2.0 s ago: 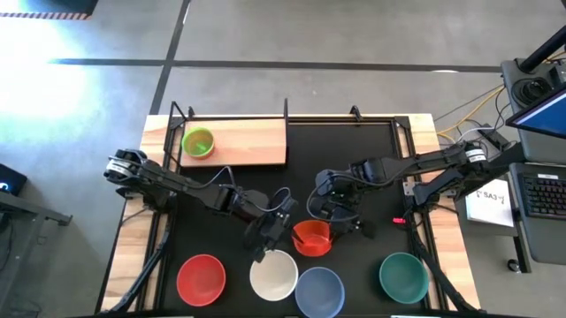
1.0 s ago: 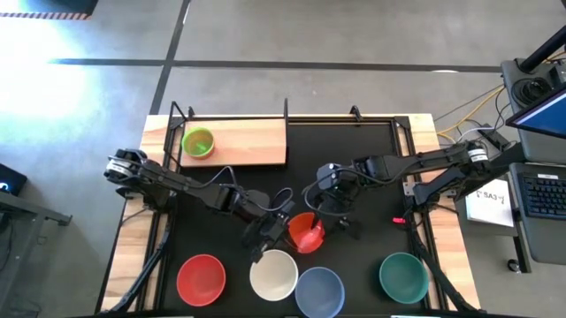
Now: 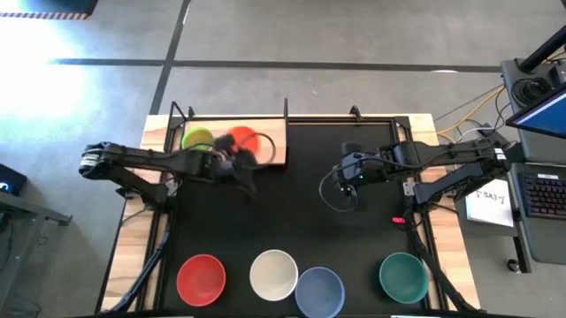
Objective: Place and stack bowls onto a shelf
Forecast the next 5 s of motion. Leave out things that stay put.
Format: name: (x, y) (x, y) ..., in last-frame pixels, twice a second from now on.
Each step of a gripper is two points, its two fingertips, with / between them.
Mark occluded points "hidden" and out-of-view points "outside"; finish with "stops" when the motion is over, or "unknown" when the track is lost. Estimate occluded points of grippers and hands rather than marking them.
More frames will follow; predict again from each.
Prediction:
small orange-red bowl: (242, 141) (198, 131) (197, 137) (198, 141) stops
left gripper: (237, 150)/(236, 154) (196, 140)/(195, 143) (196, 145)/(195, 148) (198, 142)/(196, 155) (214, 146)/(210, 161) (235, 177)/(227, 191) (247, 215)/(234, 226) (262, 246)/(248, 251) (267, 256)/(257, 252) stops

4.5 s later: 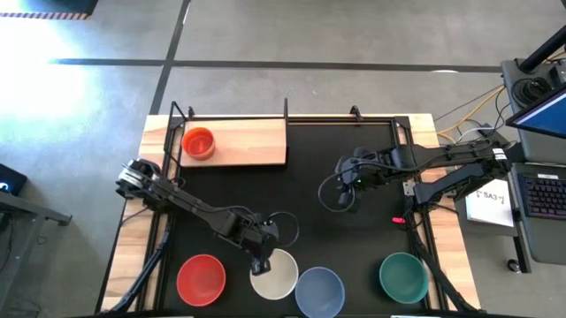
white bowl: (274, 275) (273, 270) (272, 266) (266, 217) (256, 155) (257, 140) stops
left gripper: (264, 258)/(260, 254) (264, 254)/(260, 250) (264, 249)/(261, 246) (260, 202)/(256, 199) (251, 140)/(248, 137) (251, 129)/(248, 125) (249, 128)/(242, 124) (248, 127)/(236, 123) (251, 145)/(236, 145) (258, 182)/(243, 188) (260, 196)/(245, 204)
right gripper: (341, 180)/(350, 193) (341, 181)/(350, 193) (341, 181)/(350, 193) (342, 183)/(351, 196) (345, 185)/(353, 200) (345, 185)/(353, 200) (345, 185)/(353, 200) (344, 185)/(352, 200) (341, 195)/(350, 208) (333, 227)/(345, 238) (328, 258)/(340, 265)

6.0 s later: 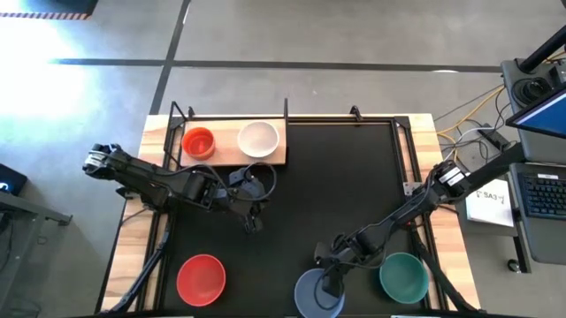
blue bowl: (319, 294) (313, 256) (307, 217) (303, 172) (299, 136) (292, 134) (288, 135) (286, 141) (282, 150) (271, 154) (259, 137)
left gripper: (264, 203)/(249, 212) (265, 195)/(254, 208) (266, 188)/(260, 204) (272, 170)/(270, 198) (279, 142)/(280, 185) (275, 124)/(282, 171) (273, 121)/(281, 165) (272, 131)/(278, 165) (271, 163)/(272, 167) (261, 162)/(261, 166) (245, 133)/(241, 133)
right gripper: (325, 276)/(330, 271) (322, 241)/(326, 239) (319, 207)/(323, 207) (318, 173)/(321, 175) (316, 151)/(318, 155) (309, 149)/(312, 152) (306, 150)/(308, 154) (302, 156)/(305, 160) (299, 162)/(303, 170) (302, 161)/(307, 179) (318, 161)/(315, 175)

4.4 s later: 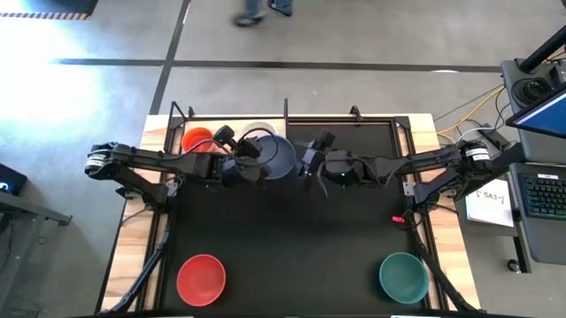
blue bowl: (273, 157) (261, 140) stops
left gripper: (264, 168)/(265, 172) (248, 138)/(245, 139) (248, 131)/(244, 129) (251, 128)/(248, 125) (253, 130)/(245, 123) (247, 126)/(233, 120) (238, 171)/(224, 174) (224, 230)/(210, 239) (217, 270)/(205, 274) (217, 285)/(207, 283) (216, 279)/(212, 277)
right gripper: (299, 162)/(305, 180) (315, 161)/(313, 176) (325, 168)/(327, 182) (334, 177)/(343, 190) (334, 177)/(343, 190) (334, 177)/(343, 190) (334, 177)/(343, 190) (335, 179)/(344, 192) (338, 182)/(347, 195) stops

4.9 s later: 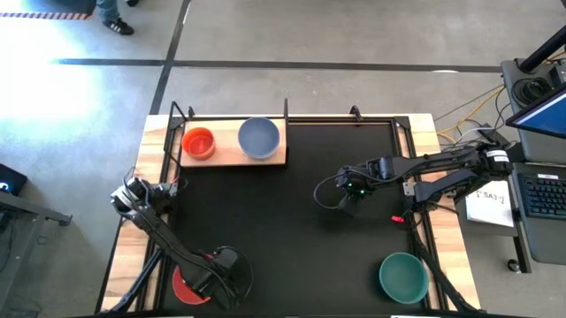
large red bowl: (196, 278) (215, 249) (244, 213) (260, 171) (266, 137) (260, 130) (256, 129) (256, 136) stops
left gripper: (213, 284)/(209, 282) (227, 261)/(224, 259) (252, 228)/(249, 226) (265, 188)/(262, 185) (269, 154)/(266, 151) (263, 147)/(260, 145) (259, 147)/(256, 144) (261, 154)/(256, 147) (266, 163)/(258, 151) (272, 181)/(264, 169) (277, 194)/(269, 182)
right gripper: (341, 185)/(349, 198) (341, 185)/(349, 198) (341, 185)/(349, 198) (341, 185)/(349, 198) (341, 185)/(349, 198) (341, 185)/(349, 198) (341, 185)/(349, 198) (341, 185)/(350, 199) (345, 198)/(355, 211) (356, 228)/(368, 238) (369, 254)/(383, 263)

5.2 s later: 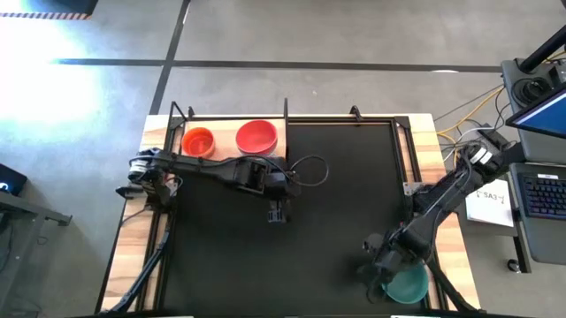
teal bowl: (403, 277) (403, 277) (399, 264) (362, 270) (341, 274) (321, 277) (308, 276) (307, 267) (306, 261) (309, 249) (316, 226)
left gripper: (279, 196)/(272, 185) (279, 198)/(272, 186) (283, 206)/(272, 201) (291, 225)/(274, 230) (292, 245)/(273, 247) (294, 265)/(272, 265) (295, 274)/(274, 275) (298, 264)/(280, 273) (296, 260)/(290, 265) (298, 248)/(294, 253) (303, 224)/(300, 229)
right gripper: (374, 264)/(388, 272) (379, 273)/(387, 276) (378, 270)/(383, 273) (362, 284)/(365, 287) (349, 283)/(352, 285) (336, 281)/(339, 284) (327, 276)/(331, 278) (325, 265)/(329, 268) (322, 257)/(327, 263) (326, 240)/(335, 256) (341, 215)/(350, 231)

